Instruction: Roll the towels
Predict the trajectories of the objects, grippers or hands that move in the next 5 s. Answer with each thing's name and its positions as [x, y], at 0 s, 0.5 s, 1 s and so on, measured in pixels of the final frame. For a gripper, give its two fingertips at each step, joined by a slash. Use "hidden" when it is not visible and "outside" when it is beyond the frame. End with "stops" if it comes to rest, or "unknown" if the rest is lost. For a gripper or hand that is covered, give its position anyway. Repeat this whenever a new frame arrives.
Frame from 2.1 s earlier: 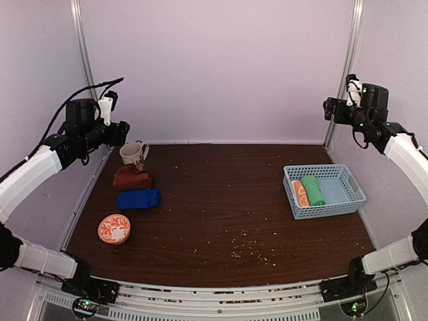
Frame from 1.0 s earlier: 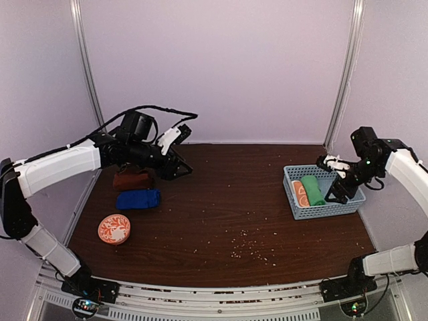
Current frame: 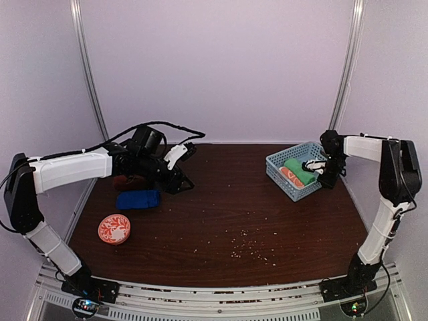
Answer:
light blue plastic basket: [300, 171] [284, 155] [278, 151] stops
rolled green towel: [300, 171] [281, 156] [270, 149] stops
rolled orange patterned towel: [292, 178] [276, 163] [258, 152] stops
rust red towel: [132, 179] [132, 179] [132, 179] [132, 179] [132, 179] [132, 179] [132, 179] [132, 178] [131, 165] [140, 105] [236, 194]
robot's left gripper: [186, 178]/[193, 187] [184, 177]/[191, 186] [175, 177]/[186, 184] [148, 190]/[160, 195] [126, 166]/[138, 169] [121, 168]/[133, 167] [127, 170]/[136, 168] [129, 172]/[139, 170] [122, 149]/[122, 149] [164, 13]/[164, 13] [278, 109]/[278, 109]
robot's right gripper: [324, 186]/[324, 186] [294, 178]/[295, 177] [270, 170]/[272, 168] [278, 181]/[282, 177] [277, 193]/[280, 189] [277, 196]/[280, 192] [277, 200]/[281, 195] [276, 203]/[279, 199] [274, 205]/[278, 200] [270, 198]/[273, 194] [313, 150]/[317, 148]

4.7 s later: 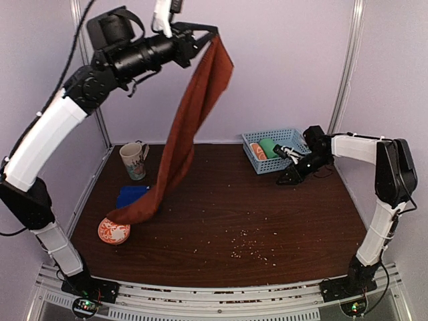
rust red towel: [182, 137] [264, 222] [257, 228] [249, 233] [245, 236] [247, 234] [250, 233] [253, 228] [280, 193] [285, 192] [288, 193]
robot's left gripper: [218, 31]/[218, 31] [287, 146]/[287, 146] [274, 174]/[274, 174] [269, 172]/[269, 172] [271, 171]/[271, 171] [239, 178]/[248, 182] [205, 232]/[209, 242] [209, 255]/[209, 256] [193, 169]/[193, 169] [222, 226]/[224, 233] [231, 222]/[234, 231]
robot's right gripper: [278, 183]/[281, 179] [321, 149]/[325, 147] [305, 179]/[308, 174] [276, 180]/[282, 175] [272, 178]/[273, 178] [315, 179]/[315, 178] [316, 187]/[316, 187] [314, 181]/[314, 181] [336, 132]/[336, 132] [335, 142]/[335, 142] [333, 141]/[334, 141]

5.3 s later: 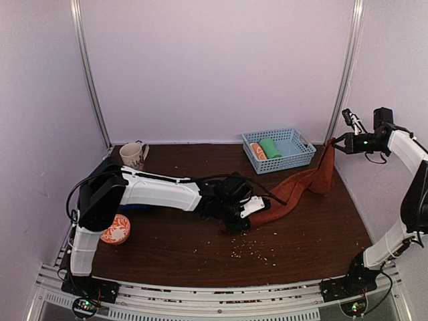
rust red towel: [290, 191] [293, 186] [288, 173] [284, 188] [285, 214] [286, 213] [286, 213] [286, 213] [286, 213] [275, 203] [254, 174]
robot's left gripper: [246, 219]/[249, 228] [243, 220]/[243, 220] [203, 131]/[203, 131] [183, 183]/[183, 183] [196, 189]/[202, 190] [205, 197]/[210, 203] [199, 216]/[203, 223] [201, 214]/[203, 218] [203, 213]/[206, 220] [201, 214]/[201, 214] [158, 120]/[158, 120]
robot's right gripper: [332, 144]/[332, 144] [331, 144]/[332, 144] [351, 115]/[351, 115] [360, 138]/[361, 137] [334, 177]/[334, 177] [331, 172]/[331, 172] [329, 171]/[330, 171] [329, 171]/[329, 171] [328, 171]/[329, 171] [328, 169]/[329, 169] [345, 126]/[345, 126]

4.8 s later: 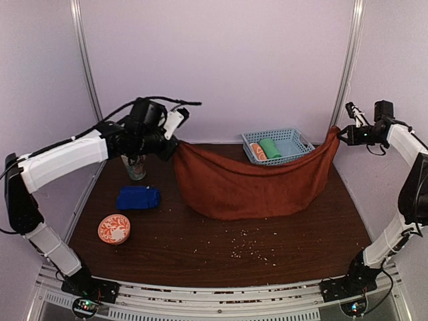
rust red towel: [253, 185] [257, 153] [244, 193] [259, 219] [257, 215] stops
robot's left gripper: [175, 143]/[175, 143] [153, 128]/[153, 128] [135, 139]/[135, 139] [175, 162]/[182, 165] [166, 171]/[175, 175] [162, 202]/[176, 207] [165, 217]/[178, 221] [175, 220]/[185, 221] [182, 208]/[182, 208] [166, 222]/[178, 223] [178, 222]/[185, 223]
robot's right gripper: [338, 135]/[338, 135] [352, 119]/[352, 119] [369, 130]/[370, 130] [331, 167]/[337, 167] [336, 174]/[343, 171] [332, 214]/[336, 209] [326, 222]/[330, 217] [327, 227]/[331, 222] stops

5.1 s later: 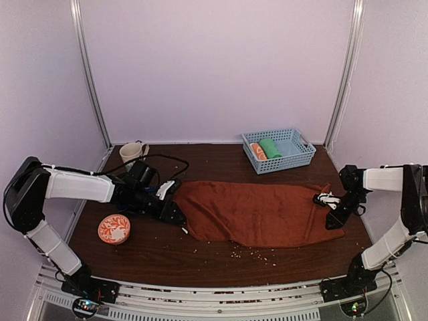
rust red towel: [255, 213] [255, 213] [256, 213] [257, 213] [257, 213] [257, 214] [255, 217] [243, 225] stops
robot's left gripper: [179, 219]/[186, 220] [182, 221]/[183, 221] [165, 230]/[165, 230] [157, 235]/[166, 235] [171, 232]/[179, 233] [178, 236]/[178, 236] [164, 243]/[164, 243] [143, 265]/[146, 265] [158, 208]/[162, 209] [171, 197]/[171, 197] [173, 181]/[173, 181]
robot's right gripper: [326, 228]/[330, 223] [326, 227]/[330, 223] [328, 227]/[331, 223] [335, 230]/[339, 225] [334, 220]/[338, 215] [332, 218]/[336, 214] [328, 215]/[331, 211] [329, 209]/[333, 205] [324, 183]/[327, 181] [315, 188]/[317, 187] [323, 184]/[324, 184]

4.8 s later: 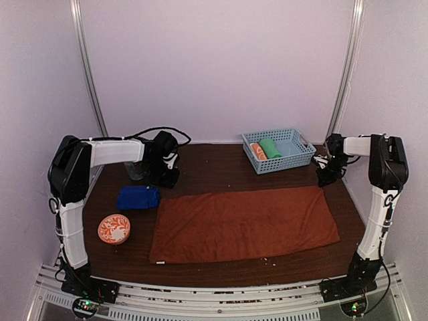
robot's left gripper: [172, 187]/[172, 187] [173, 179]/[173, 179] [171, 180]/[172, 180] [168, 182]/[168, 182] [167, 182]/[168, 182] [165, 182]/[166, 182] [168, 184]/[173, 185] [167, 194]/[173, 195] [166, 195]/[174, 195] [173, 200]/[179, 199] [170, 198]/[172, 198]
robot's right gripper: [321, 186]/[322, 185] [322, 178]/[326, 177] [318, 184]/[323, 183] [318, 184]/[323, 183] [318, 186]/[323, 185] [322, 184]/[323, 184] stops

